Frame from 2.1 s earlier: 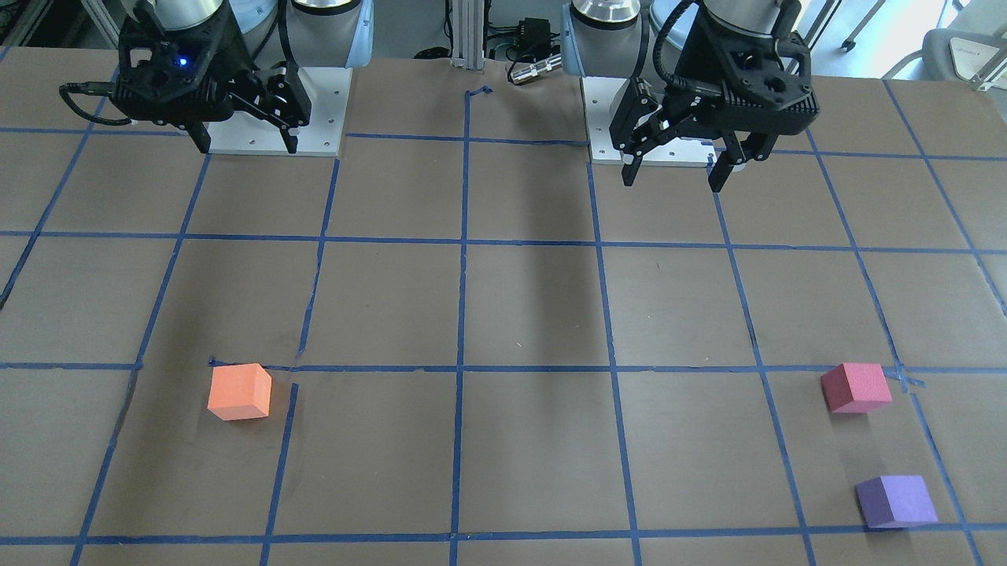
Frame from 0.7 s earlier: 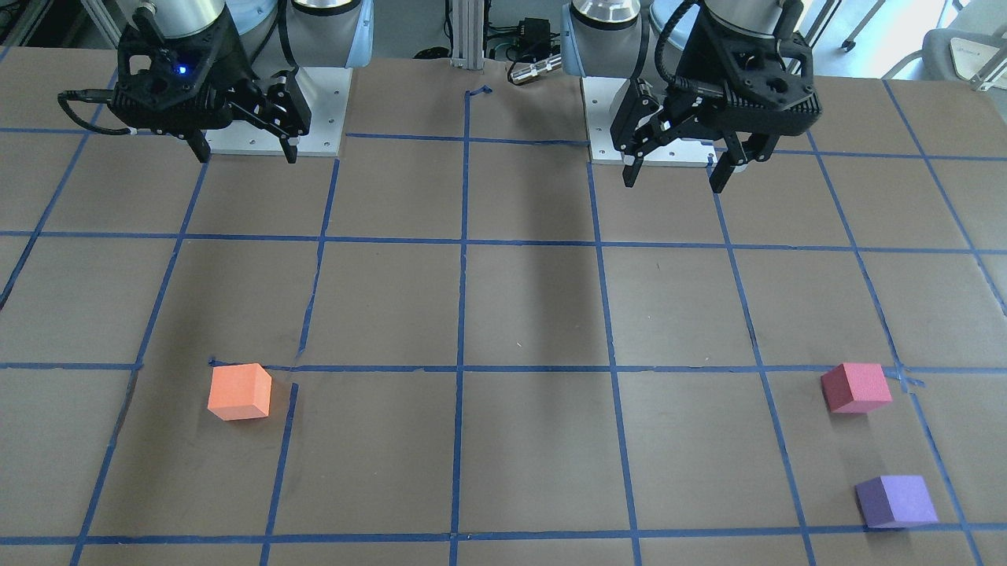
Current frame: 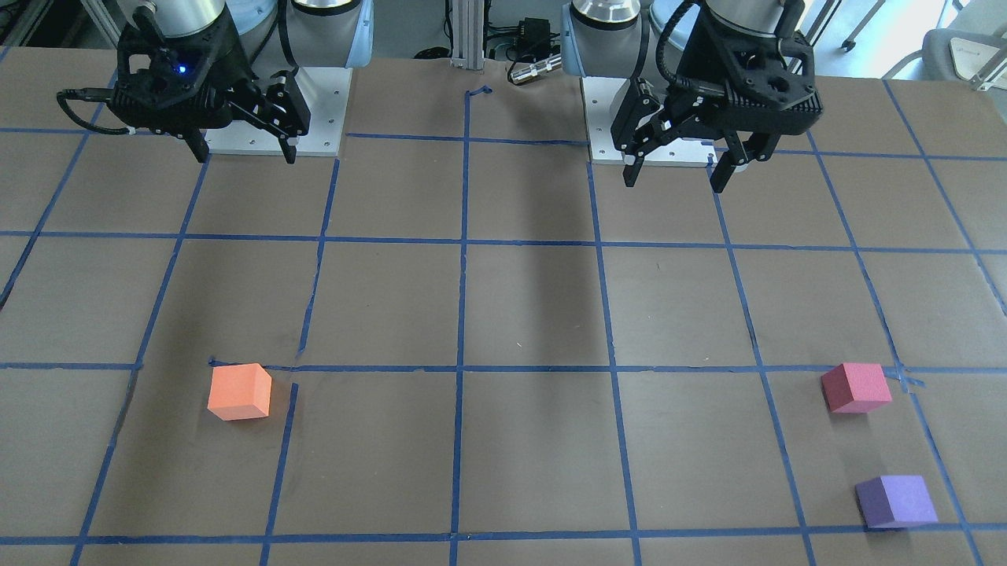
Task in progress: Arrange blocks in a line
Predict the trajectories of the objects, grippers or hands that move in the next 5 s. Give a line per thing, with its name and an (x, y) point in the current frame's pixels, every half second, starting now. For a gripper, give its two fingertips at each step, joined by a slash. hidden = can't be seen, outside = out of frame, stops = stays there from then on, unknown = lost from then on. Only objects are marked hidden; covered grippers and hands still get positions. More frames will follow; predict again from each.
orange block: (239, 392) (239, 392) (239, 392) (239, 392) (239, 392) (239, 392) (239, 392) (239, 392) (239, 392) (239, 392) (263, 396)
robot's right gripper: (290, 159)/(209, 158) (289, 160)/(208, 160) (285, 174)/(204, 174) (268, 215)/(190, 212) (235, 295)/(155, 303) (244, 353)/(169, 365) (247, 381)/(177, 392) (253, 387)/(188, 397) (263, 390)/(200, 400) (266, 402)/(207, 411) (256, 412)/(217, 417)

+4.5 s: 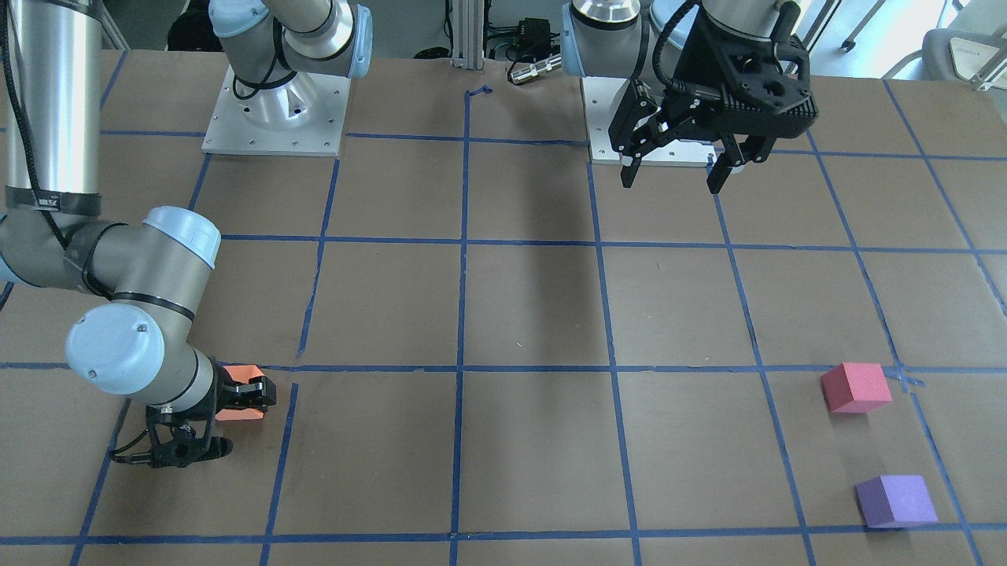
orange block: (239, 392) (265, 397) (291, 402) (317, 407) (411, 422) (501, 437) (506, 436) stops
robot's left gripper: (706, 191)/(628, 185) (706, 190)/(628, 184) (706, 190)/(628, 184) (707, 188)/(628, 182) (706, 191)/(627, 185) (705, 190)/(627, 184) (705, 189)/(626, 183) (704, 192)/(625, 185) (703, 193)/(625, 187) (683, 187)/(604, 178) (677, 189)/(599, 180)
robot's right gripper: (265, 403)/(208, 412) (256, 413)/(217, 418) (277, 425)/(236, 428) (382, 427)/(342, 425) (472, 439)/(433, 435) (522, 445)/(485, 443) (537, 447)/(488, 445) (550, 429)/(485, 425) (481, 391)/(405, 388) (342, 317)/(258, 323) (272, 280)/(188, 285)

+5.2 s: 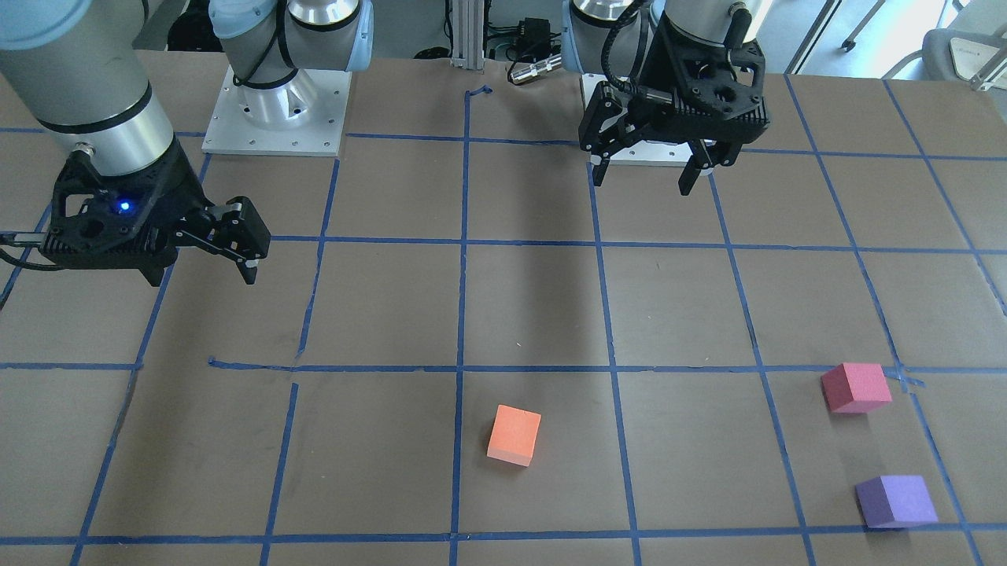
orange block: (513, 435) (513, 435) (513, 435) (513, 435) (513, 435) (517, 436) (586, 454) (655, 472) (725, 489) (813, 491) (891, 492)
robot's left gripper: (678, 190)/(599, 181) (675, 202)/(596, 192) (659, 246)/(580, 235) (582, 372)/(512, 358) (548, 433)/(485, 420) (537, 455)/(483, 442) (526, 464)/(490, 455) (604, 487)/(567, 482) (753, 510)/(719, 515) (860, 519)/(829, 527) (915, 514)/(882, 518)
robot's right gripper: (254, 278)/(168, 280) (250, 236)/(165, 235) (255, 227)/(170, 226) (286, 210)/(204, 214) (289, 206)/(208, 210) (286, 206)/(204, 210) (287, 207)/(206, 210) (286, 207)/(206, 211) (285, 209)/(203, 212) (283, 209)/(202, 212) (276, 211)/(194, 212)

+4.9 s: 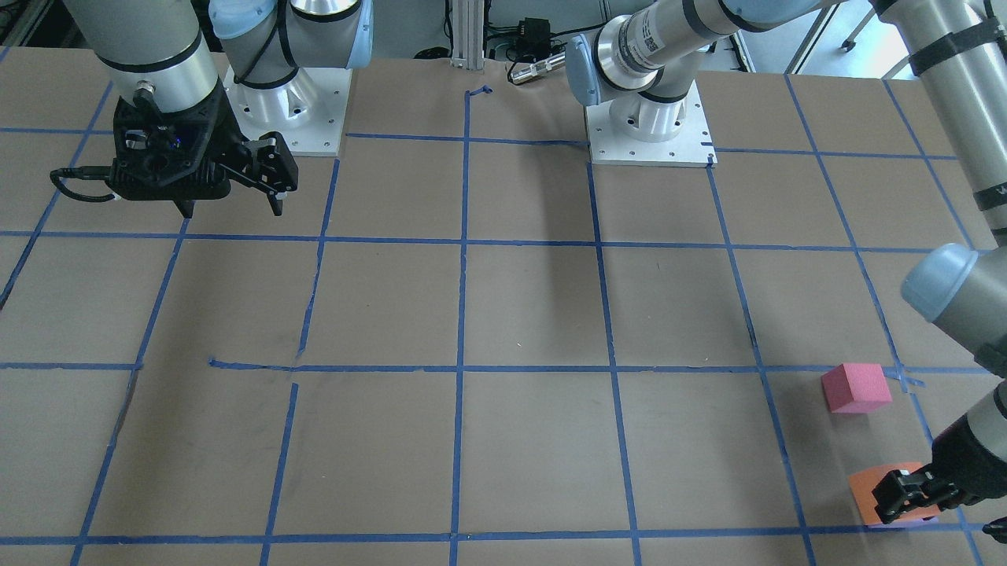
orange block: (891, 494) (897, 478) (903, 462) (909, 447) (902, 442) (895, 437) (887, 434) (880, 433) (872, 433) stops
robot's left gripper: (911, 515)/(878, 520) (941, 499)/(908, 501) (939, 484)/(907, 486) (927, 469)/(896, 470) (921, 459)/(892, 460) (910, 453)/(881, 454) (903, 455)/(873, 455) (893, 455)/(864, 455) stops
robot's right gripper: (277, 210)/(195, 212) (276, 217)/(193, 219) (277, 215)/(195, 216) (289, 211)/(208, 215) (295, 205)/(217, 211) (289, 202)/(210, 206) (279, 199)/(197, 202) stops

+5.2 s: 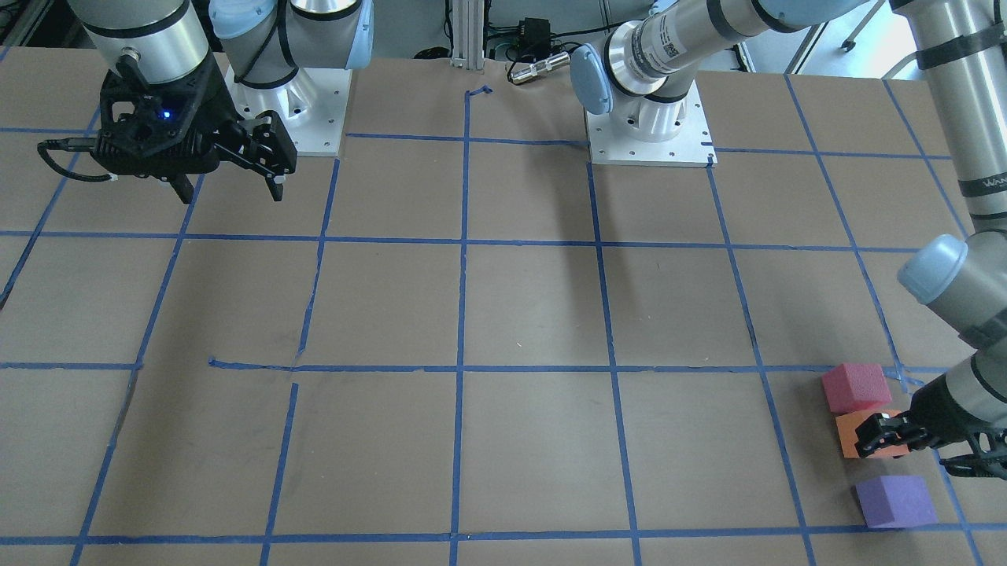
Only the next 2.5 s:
robot's left gripper: (885, 454)/(857, 454) (887, 455)/(857, 454) (898, 453)/(851, 453) (907, 443)/(854, 441) (901, 358)/(838, 349) (773, 268)/(694, 252)

